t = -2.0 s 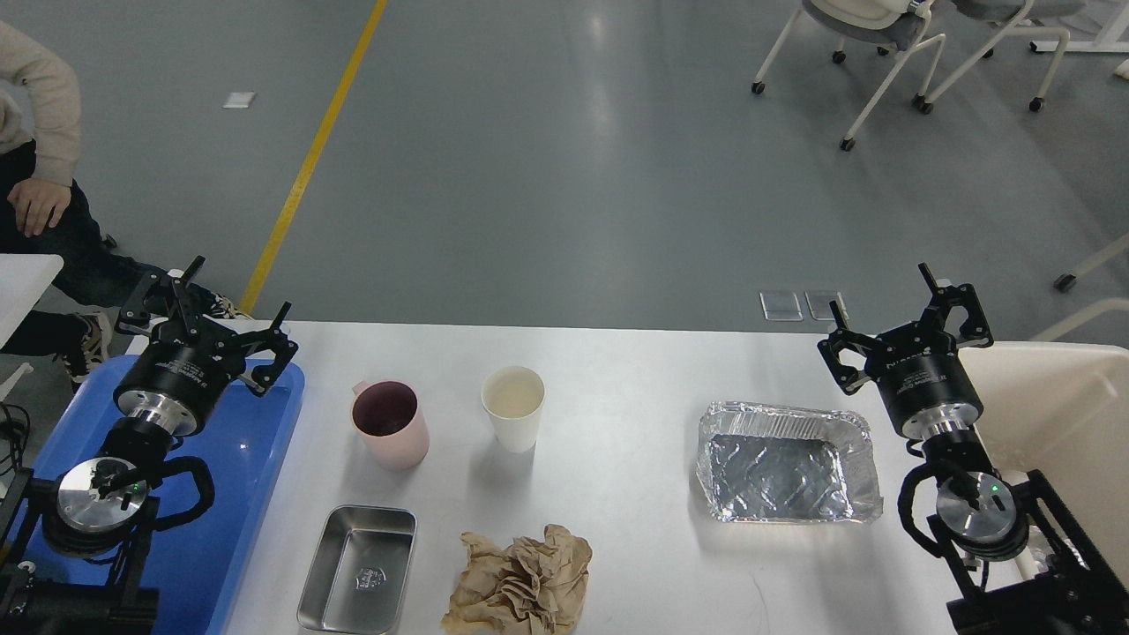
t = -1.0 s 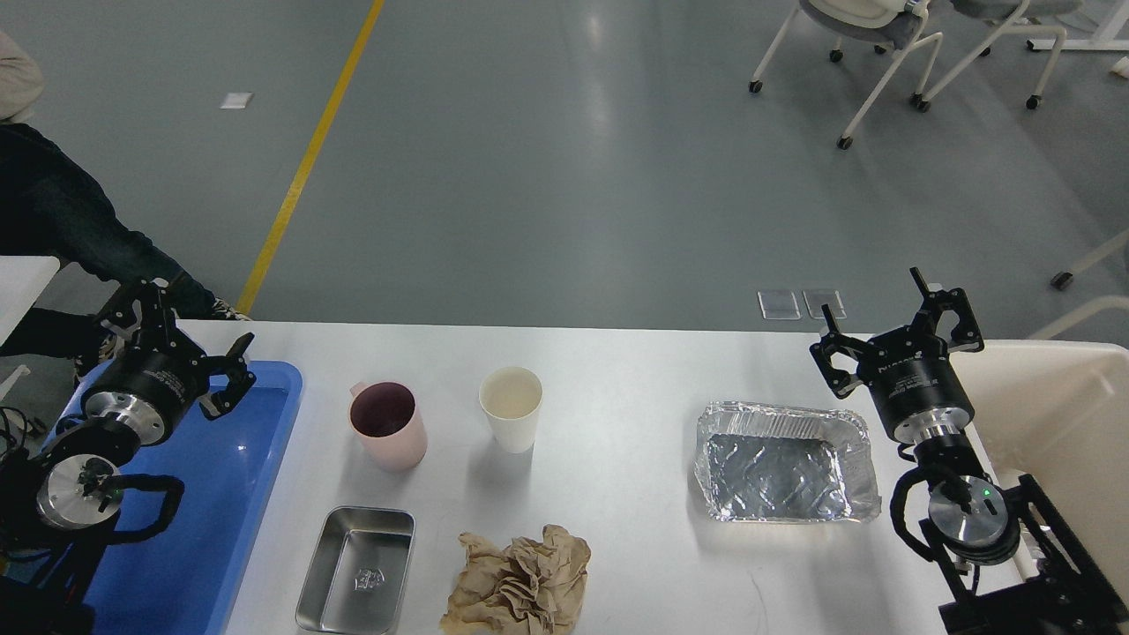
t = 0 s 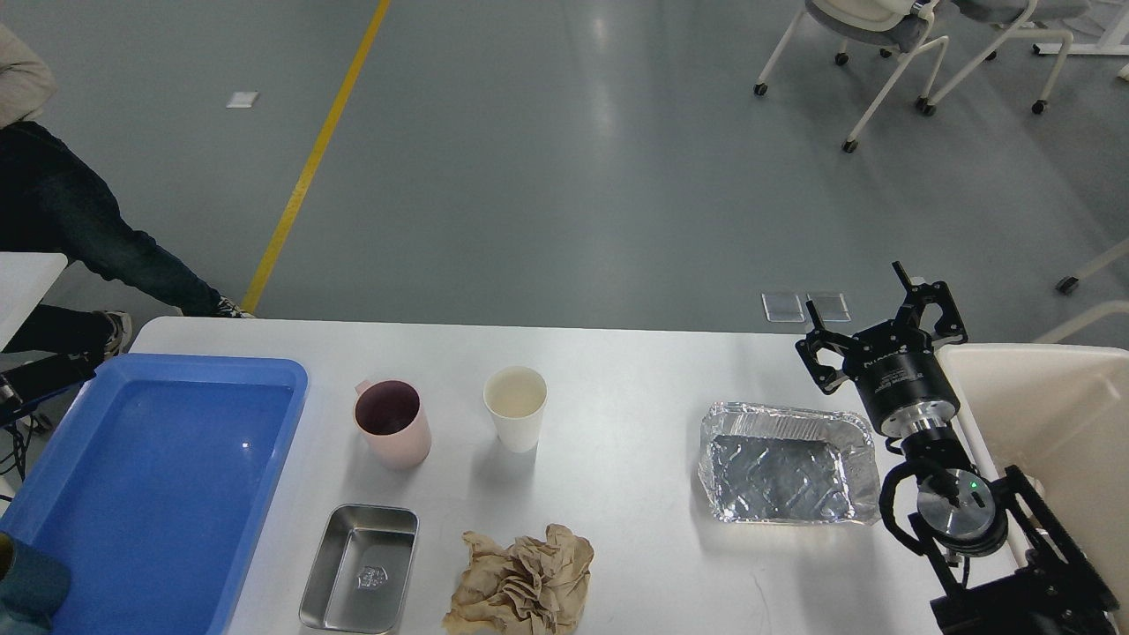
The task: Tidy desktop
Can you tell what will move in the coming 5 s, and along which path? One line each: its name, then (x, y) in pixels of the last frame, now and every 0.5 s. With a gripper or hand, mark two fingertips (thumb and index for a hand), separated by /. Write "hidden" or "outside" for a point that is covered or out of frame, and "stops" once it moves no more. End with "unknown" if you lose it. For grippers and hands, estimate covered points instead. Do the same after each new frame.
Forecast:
pink mug: (390, 425) (390, 425) (390, 425) (388, 428) (346, 366) (198, 403) (111, 481) (127, 530) (133, 541) stops
robot's left gripper: (83, 366)/(5, 409) (236, 354)/(179, 390) (358, 387)/(312, 412) (361, 427)/(361, 427) (320, 356)/(320, 356) (147, 278)/(147, 278) (63, 516)/(63, 516) (102, 524)/(34, 547) (98, 455)/(25, 477) (53, 372)/outside (267, 444)/(207, 457)
robot's right gripper: (891, 258)/(814, 294) (892, 266)/(815, 301) (889, 265)/(813, 303) (894, 264)/(818, 301) (883, 259)/(807, 296) (871, 258)/(795, 294) (858, 252)/(783, 289) (855, 247)/(779, 284) (855, 245)/(779, 283) (855, 245)/(779, 283) (865, 247)/(789, 285)

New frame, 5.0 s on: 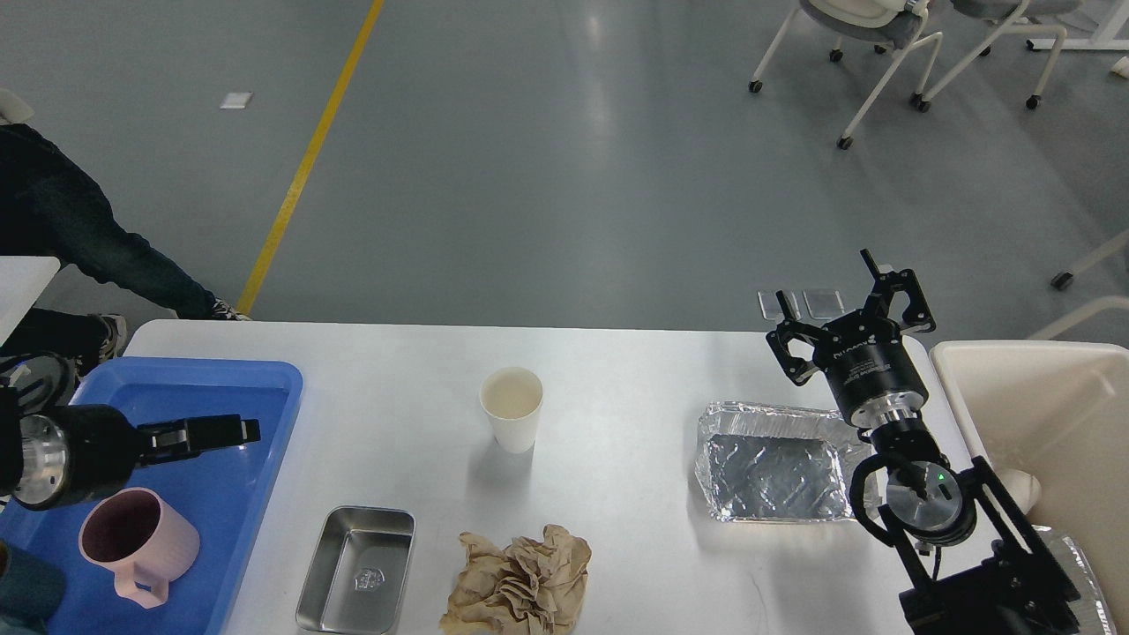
small stainless steel tray: (358, 570) (358, 570) (358, 570) (341, 558) (267, 389) (211, 337) (190, 376) (169, 415) (161, 420) (156, 415) (183, 429)
robot's left gripper: (264, 436)/(204, 448) (289, 491)/(230, 505) (329, 543)/(311, 541) (333, 548)/(333, 548) (237, 354)/(236, 354) (129, 337)/(127, 337) (131, 409)/(122, 414) (162, 418)/(101, 460) (150, 422)/(87, 464) (149, 413)/(87, 455) (150, 410)/(89, 453)

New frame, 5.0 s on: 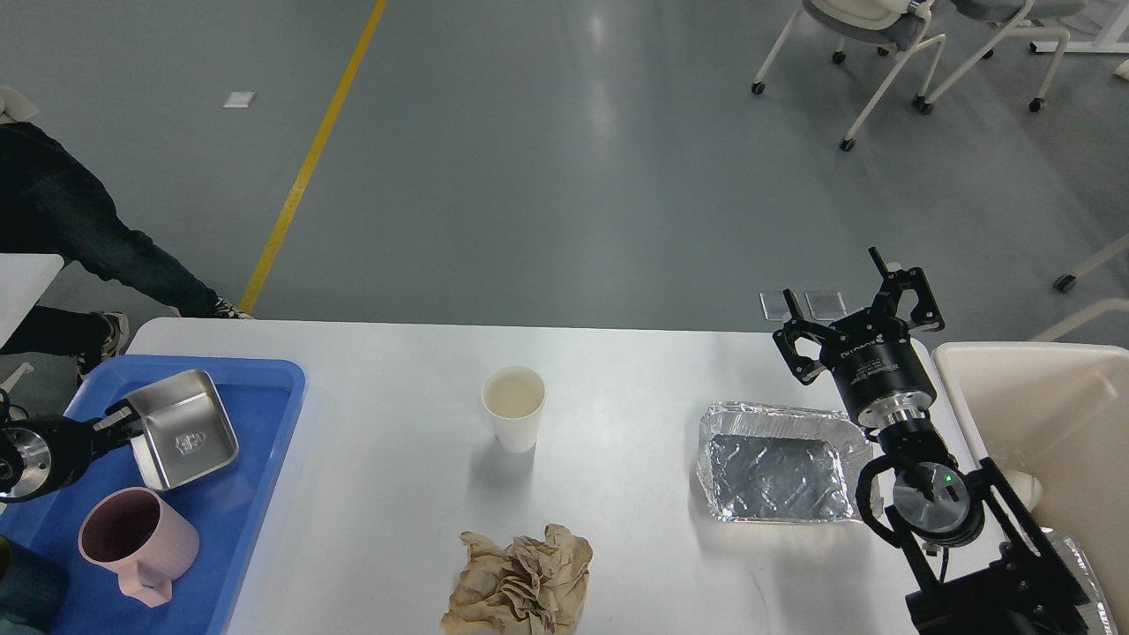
robot's left gripper: (150, 410)/(89, 453) (133, 366)/(80, 416) (108, 145)/(146, 224) (167, 244)/(251, 297) (174, 287)/(261, 329) (184, 314)/(266, 354) (184, 320)/(266, 360) (186, 322)/(266, 362) (187, 329)/(266, 369) (190, 338)/(268, 379) (188, 342)/(266, 383)
robot's right gripper: (868, 244)/(791, 282) (867, 243)/(790, 281) (870, 241)/(794, 280) (869, 239)/(819, 298) (950, 305)/(983, 354) (1049, 366)/(1127, 380) (1003, 412)/(1080, 406) (889, 431)/(954, 429) (830, 460)/(891, 466) (839, 501)/(865, 503) (837, 490)/(837, 490)

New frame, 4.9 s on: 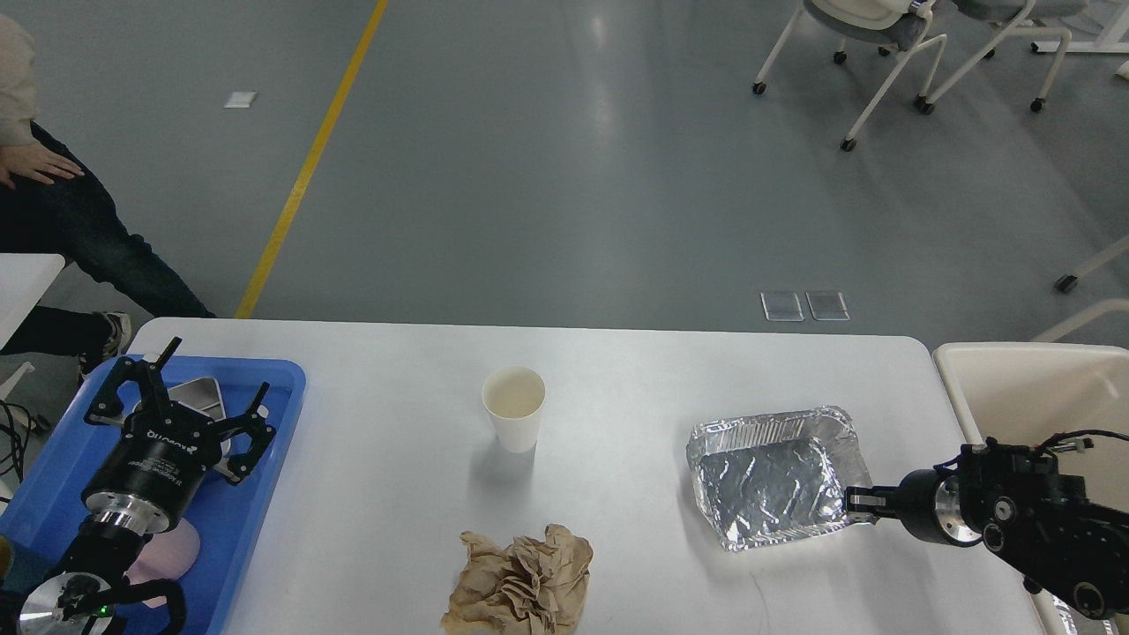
aluminium foil tray: (780, 478) (866, 381) (818, 335) (729, 334) (701, 350) (703, 353) (710, 352) (713, 353) (720, 360) (718, 357) (715, 351)
robot's left gripper: (189, 342)/(266, 383) (187, 340)/(264, 381) (190, 345)/(264, 390) (185, 345)/(257, 391) (170, 286)/(203, 358) (89, 310)/(37, 362) (119, 365)/(56, 408) (270, 316)/(211, 347) (465, 343)/(411, 358) (483, 384)/(449, 392) (502, 401)/(502, 401)
robot's right gripper: (842, 494)/(842, 494) (895, 436)/(895, 436) (908, 344)/(908, 344) (784, 356)/(784, 356) (780, 369)/(780, 369) (779, 370)/(779, 370) (788, 369)/(788, 369) (786, 370)/(786, 370) (797, 383)/(797, 383) (792, 377)/(792, 377) (788, 373)/(788, 373)

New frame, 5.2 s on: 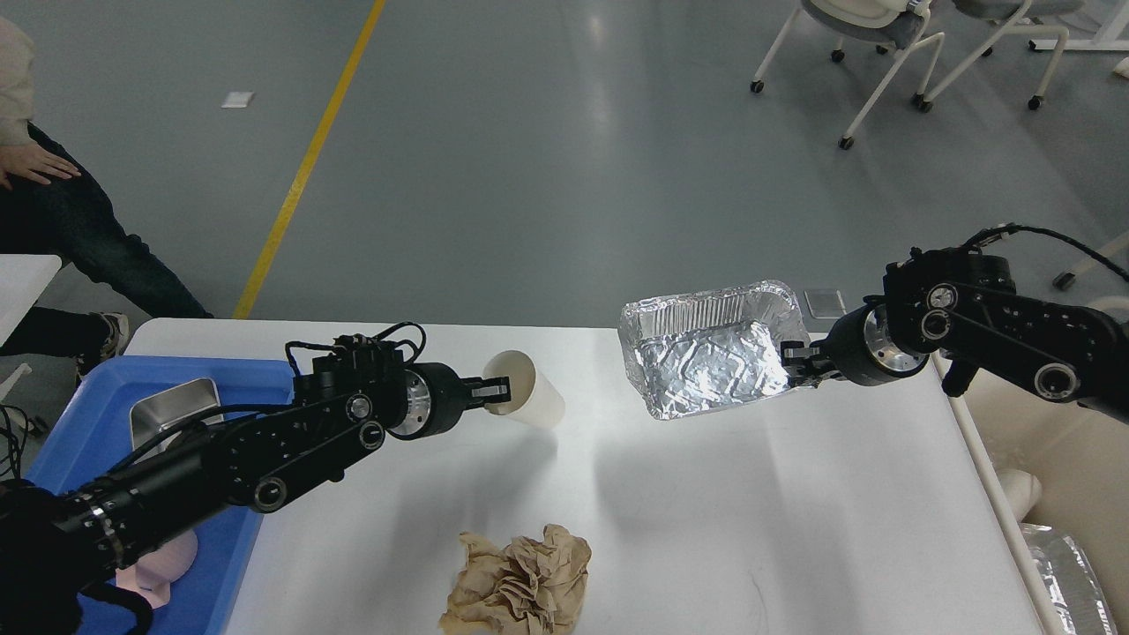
aluminium foil tray: (714, 349) (709, 357) (690, 358) (685, 355) (681, 351) (683, 354) (693, 360) (699, 359) (701, 364) (702, 372) (704, 377)
white paper cup: (522, 390) (481, 211) (602, 199) (651, 258) (700, 316) (721, 318) (741, 321) (750, 324) (751, 329) (752, 335) (753, 342)
robot's left gripper: (499, 383)/(499, 383) (412, 197)/(411, 197) (645, 197)/(644, 197) (686, 273)/(685, 272) (678, 296)/(669, 293) (726, 295)/(657, 276) (699, 206)/(625, 190) (313, 212)/(240, 214) (122, 367)/(41, 390) (295, 431)/(231, 448) (454, 549)/(397, 558)
robot's right gripper: (788, 372)/(788, 372) (787, 385)/(787, 385) (754, 383)/(754, 383) (751, 382)/(751, 382) (750, 379)/(750, 379) (750, 380)/(750, 380) (767, 387)/(767, 387) (769, 387)/(769, 387) (770, 394)/(770, 394) (771, 400)/(771, 400) (774, 406)/(774, 406)

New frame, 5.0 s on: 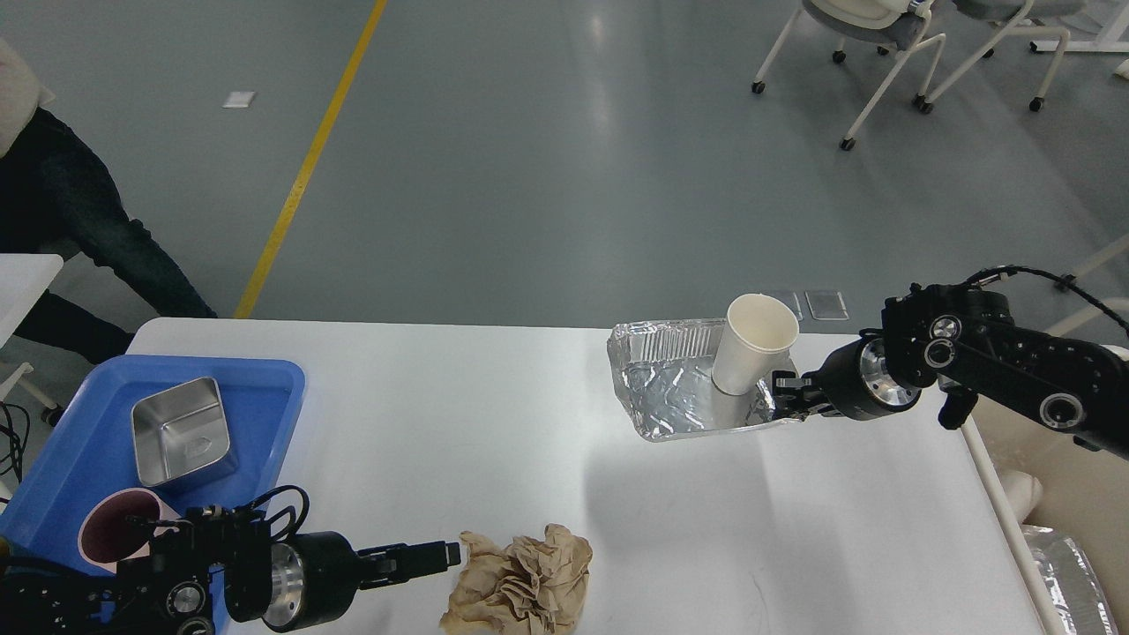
aluminium foil tray: (704, 377) (707, 377) (705, 377) (703, 377) (702, 374) (702, 374) (693, 374) (704, 367) (713, 363) (781, 343) (961, 360)
white paper cup: (753, 342) (755, 342) (753, 342) (751, 342) (748, 339) (749, 338) (741, 335) (748, 328) (778, 317) (860, 318) (1064, 349)
crumpled brown paper: (519, 586) (526, 589) (513, 576) (500, 562) (502, 416) (516, 263) (649, 311) (655, 335) (675, 324) (747, 300) (954, 291)
human hand: outside (90, 169)/(85, 183) (91, 170)/(85, 184) (93, 171)/(86, 185) (90, 171)/(85, 185) (90, 169)/(85, 184) (88, 171)/(83, 185) (90, 171)/(85, 185) (88, 171)/(83, 185) (86, 161)/(79, 175) (71, 104)/(64, 123)
robot's left gripper: (455, 549)/(398, 558) (537, 584)/(487, 584) (506, 591)/(506, 591) (473, 579)/(473, 579) (469, 404)/(469, 404) (473, 252)/(471, 251) (625, 299)/(616, 299) (647, 322)/(596, 328) (631, 233)/(588, 266) (354, 119)/(375, 187) (212, 212)/(264, 271)
robot's right gripper: (774, 406)/(774, 406) (776, 406)/(776, 406) (774, 406)/(774, 406) (773, 406)/(773, 406) (772, 402)/(772, 402) (772, 402)/(772, 402) (762, 400)/(762, 400) (770, 393)/(770, 393) (773, 389)/(773, 389) (848, 375)/(848, 375) (1043, 425)/(1043, 425)

